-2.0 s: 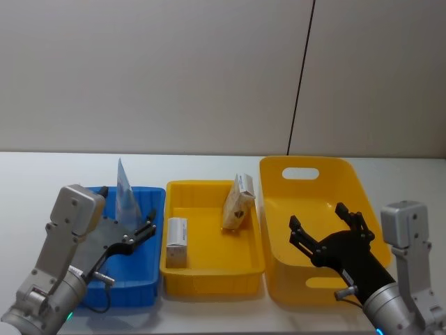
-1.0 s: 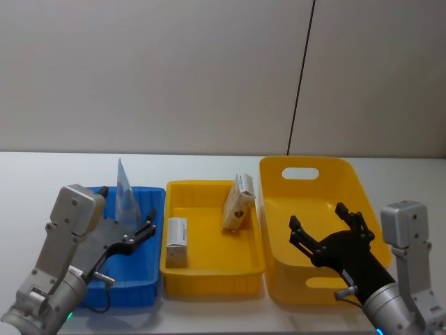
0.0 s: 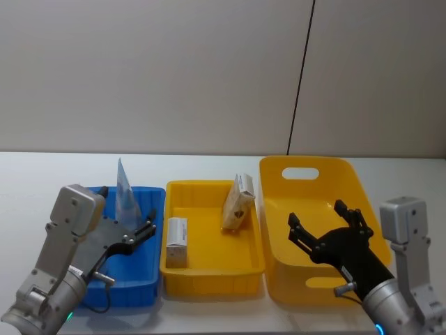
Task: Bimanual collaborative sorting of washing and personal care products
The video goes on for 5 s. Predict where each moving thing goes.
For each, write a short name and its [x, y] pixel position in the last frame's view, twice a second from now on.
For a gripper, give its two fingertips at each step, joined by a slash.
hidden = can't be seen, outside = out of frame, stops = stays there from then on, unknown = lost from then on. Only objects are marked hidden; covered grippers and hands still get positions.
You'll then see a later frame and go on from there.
robot's right gripper: [291, 215]/[336, 201] [263, 194]/[305, 182] [214, 202]/[252, 189] [177, 229]/[213, 209] [163, 246]/[197, 220] [159, 248]/[194, 222] [162, 248]/[199, 225] [164, 243]/[203, 223] [159, 247]/[199, 232] [163, 248]/[203, 237] [156, 238]/[197, 227]

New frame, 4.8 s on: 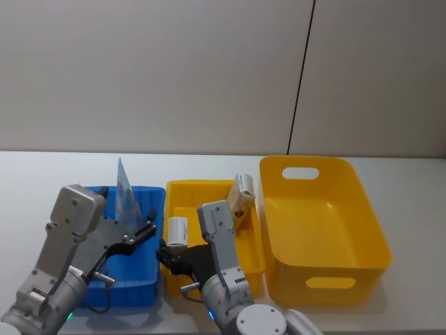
robot's right gripper: [161, 242]/[201, 231] [155, 234]/[192, 224] [162, 229]/[181, 224] [171, 228]/[173, 228] [171, 228]/[172, 227] [171, 228]/[173, 227] [174, 221]/[176, 221] [173, 217]/[176, 216] [163, 217]/[184, 211] [154, 227]/[193, 216] [152, 235]/[192, 224]

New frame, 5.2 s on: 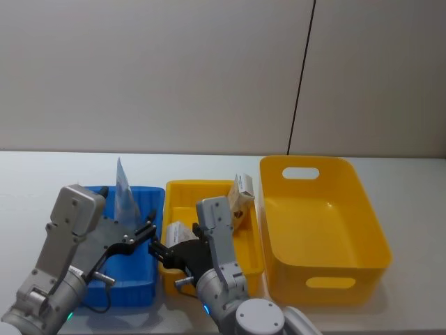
small white carton: [178, 244] [178, 244] [178, 244] [179, 244] [180, 245] [186, 243] [199, 235] [213, 226] [224, 198] [240, 151] [280, 134]
robot's right gripper: [152, 236]/[192, 225] [153, 240]/[193, 229] [157, 240]/[193, 231] [166, 237]/[185, 232] [172, 237]/[180, 235] [173, 237]/[179, 236] [182, 234]/[187, 232] [208, 215]/[213, 214] [218, 187]/[223, 186] [236, 137]/[240, 136] [283, 103]/[287, 102]

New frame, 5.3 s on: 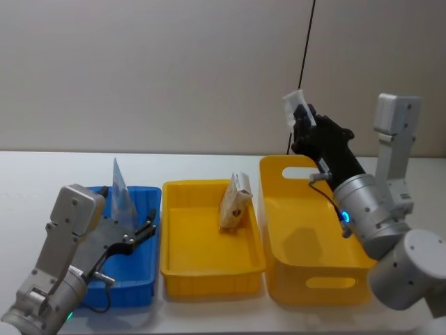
small white carton: [304, 124] [321, 156] [323, 178] [309, 224] [299, 261] stops
robot's left gripper: [108, 190]/[153, 213] [108, 190]/[153, 213] [108, 190]/[153, 213] [108, 190]/[153, 213] [108, 190]/[153, 212] [112, 148]/[158, 172] [97, 123]/[145, 144] [79, 139]/[126, 159] [73, 161]/[118, 180] [67, 184]/[112, 203] [61, 197]/[107, 215]
robot's right gripper: [301, 107]/[306, 107] [317, 137]/[322, 137] [320, 160]/[325, 159] [310, 164]/[334, 164] [302, 166]/[343, 166] stops

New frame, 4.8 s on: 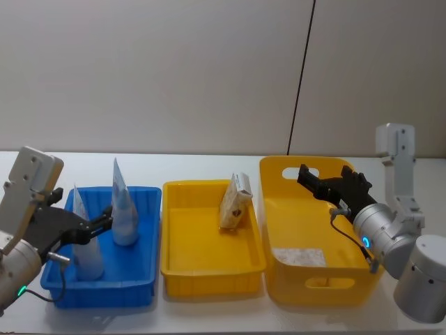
robot's left gripper: [62, 192]/[108, 211] [64, 203]/[109, 221] [72, 197]/[116, 216] [80, 192]/[121, 215] [83, 190]/[122, 215] [81, 190]/[121, 213] [66, 195]/[110, 213] [67, 202]/[111, 219] [73, 207]/[116, 223] [83, 211]/[111, 221] [92, 215]/[102, 219]

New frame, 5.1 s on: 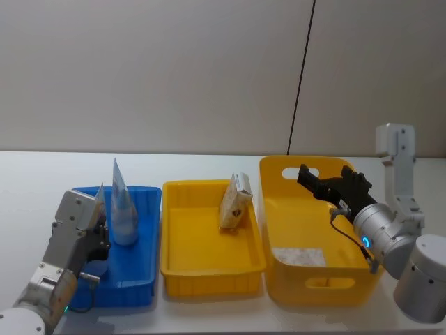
pale blue and white tube with red print: [94, 234] [94, 234] [94, 234] [94, 234] [94, 233] [92, 226] [74, 211] [39, 195] [40, 155] [47, 118] [58, 101]
pale blue tube: [123, 207] [123, 207] [123, 207] [123, 207] [123, 207] [123, 207] [118, 208] [104, 210] stops
blue plastic bin: [105, 246] [105, 246] [105, 246] [105, 246] [105, 246] [105, 246] [99, 247] [82, 250] stops
robot's left gripper: [92, 216]/[102, 219] [93, 216]/[101, 219] [93, 216]/[101, 219] [93, 216]/[101, 219] [93, 216]/[101, 219] [93, 210]/[101, 213] [71, 188]/[80, 190] [30, 171]/[39, 173] [16, 133]/[25, 134] [26, 96]/[36, 96] [44, 73]/[53, 74]
robot's right gripper: [302, 167]/[343, 167] [302, 167]/[343, 167] [302, 167]/[343, 167] [302, 167]/[343, 167] [302, 167]/[343, 167] [302, 167]/[343, 167] [302, 167]/[343, 167] [302, 167]/[343, 167] [301, 163]/[342, 163] [284, 150]/[323, 144] [256, 153]/[291, 139]

